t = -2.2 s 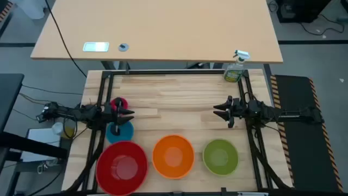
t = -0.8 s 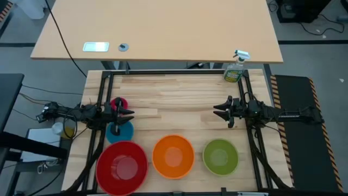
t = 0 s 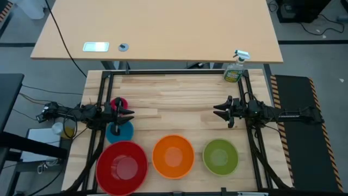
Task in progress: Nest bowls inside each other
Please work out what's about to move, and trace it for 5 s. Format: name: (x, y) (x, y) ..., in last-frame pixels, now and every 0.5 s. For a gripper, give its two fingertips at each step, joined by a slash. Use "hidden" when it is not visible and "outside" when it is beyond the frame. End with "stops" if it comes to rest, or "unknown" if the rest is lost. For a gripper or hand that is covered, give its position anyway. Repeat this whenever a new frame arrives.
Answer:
orange bowl: (173, 157) (173, 157) (173, 157) (173, 157) (173, 157) (173, 157) (173, 157) (173, 157) (171, 157) (166, 156) (162, 156)
robot's left gripper: (134, 113)/(134, 117) (134, 113)/(134, 117) (131, 106)/(131, 110) (129, 104)/(129, 108) (132, 110)/(131, 114) (136, 117)/(134, 126) (135, 117)/(133, 127) (135, 115)/(132, 125) (126, 105)/(124, 115) stops
robot's right gripper: (213, 111)/(213, 107) (213, 111)/(213, 107) (213, 111)/(213, 107) (217, 100)/(217, 96) (201, 105)/(203, 100) (180, 125)/(182, 119) (179, 139)/(182, 129) (180, 142)/(183, 135) (180, 141)/(180, 140) (179, 138)/(179, 137) (170, 134)/(170, 133)

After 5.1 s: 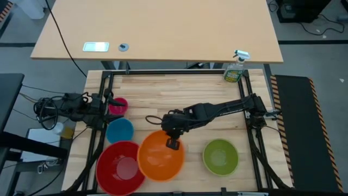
orange bowl: (161, 156) (140, 158) (127, 168) (130, 163) (137, 160) (144, 161) (147, 163) stops
red bowl: (122, 168) (122, 168) (122, 168) (125, 168) (133, 166) (144, 164) (148, 163) stops
robot's right gripper: (166, 135)/(167, 134) (146, 136)/(146, 134) (133, 144)/(133, 143) (131, 145)/(131, 143) (143, 140)/(143, 139) (148, 143)/(148, 142) (153, 143)/(154, 141) (154, 144)/(156, 137) (177, 138)/(179, 131) (199, 140)/(201, 132) (218, 144)/(219, 137)

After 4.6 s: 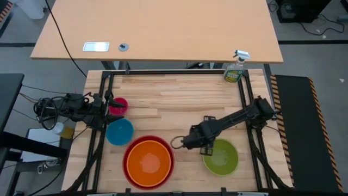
green bowl: (221, 157) (220, 159) (214, 163) (197, 162) (173, 161) (152, 162) (153, 160) stops
robot's left gripper: (126, 107)/(124, 117) (126, 107)/(124, 117) (126, 107)/(124, 116) (126, 107)/(124, 117) (126, 106)/(124, 115) (130, 107)/(129, 117) (130, 116)/(126, 126) (130, 116)/(126, 126) (132, 114)/(130, 124) (135, 115)/(135, 123) (131, 116)/(132, 124)
robot's right gripper: (207, 141)/(208, 133) (218, 145)/(218, 139) (217, 147)/(218, 146) (204, 149)/(204, 147) (177, 143)/(177, 142) (154, 146)/(154, 145) (157, 144)/(158, 143) (156, 142)/(158, 136) (167, 141)/(168, 134) (163, 142)/(164, 135) (158, 148)/(158, 141)

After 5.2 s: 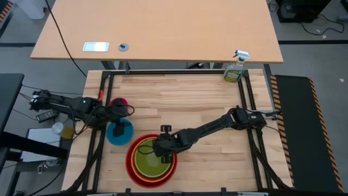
blue bowl: (120, 132) (120, 132) (120, 132) (120, 132) (120, 133) (120, 133) (122, 130) (127, 124) (132, 118) (139, 120) (141, 154)
robot's left gripper: (131, 115)/(132, 124) (131, 119)/(131, 128) (131, 122)/(131, 131) (127, 117)/(127, 126) (132, 117)/(128, 123) (129, 116)/(124, 121) (127, 118)/(125, 121) (128, 117)/(128, 117) (129, 109)/(129, 109) (131, 108)/(131, 108) (138, 137)/(138, 137)
robot's right gripper: (159, 147)/(159, 141) (163, 141)/(164, 135) (178, 138)/(179, 132) (176, 142)/(177, 136) (173, 144)/(173, 138) (171, 147)/(172, 140) (170, 147)/(171, 140) (171, 146)/(171, 140) (174, 144)/(175, 138) (176, 141)/(177, 135) (187, 132)/(189, 126)

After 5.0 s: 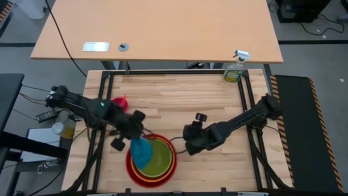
blue bowl: (141, 154) (151, 162) stops
small pink bowl: (118, 107) (118, 107) (118, 107) (118, 107) (118, 107) (118, 107) (119, 106) (120, 104) (124, 107) (136, 130) (148, 154)
robot's left gripper: (138, 137)/(138, 137) (151, 148)/(151, 148) (158, 143)/(152, 150) (145, 127)/(142, 133) (128, 106)/(129, 112) (124, 105)/(126, 113) (123, 105)/(126, 113) (124, 109)/(125, 112) (131, 110)/(131, 110) (138, 126)/(138, 127) (144, 160)/(143, 161)
robot's right gripper: (187, 132)/(189, 126) (188, 131)/(190, 126) (186, 133)/(188, 127) (185, 137)/(187, 132) (181, 138)/(183, 133) (181, 139)/(182, 134) (180, 139)/(182, 134) (180, 139)/(181, 134) (180, 139)/(181, 133) (180, 138)/(181, 133) (179, 136)/(181, 131)

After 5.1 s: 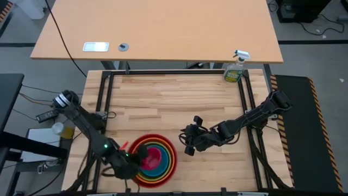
robot's left gripper: (144, 165)/(143, 165) (149, 169)/(147, 170) (149, 165)/(143, 171) (144, 150)/(140, 157) (138, 133)/(136, 140) (132, 124)/(130, 131) (129, 119)/(128, 126) (130, 118)/(130, 122) (131, 128)/(130, 129) stops
robot's right gripper: (179, 136)/(181, 131) (179, 136)/(181, 131) (179, 137)/(181, 131) (181, 140)/(182, 134) (192, 125)/(193, 120) (208, 113)/(209, 109) (216, 109)/(217, 105) (217, 107)/(218, 104) (219, 105)/(220, 101) (219, 103)/(220, 99) (220, 100)/(221, 97)

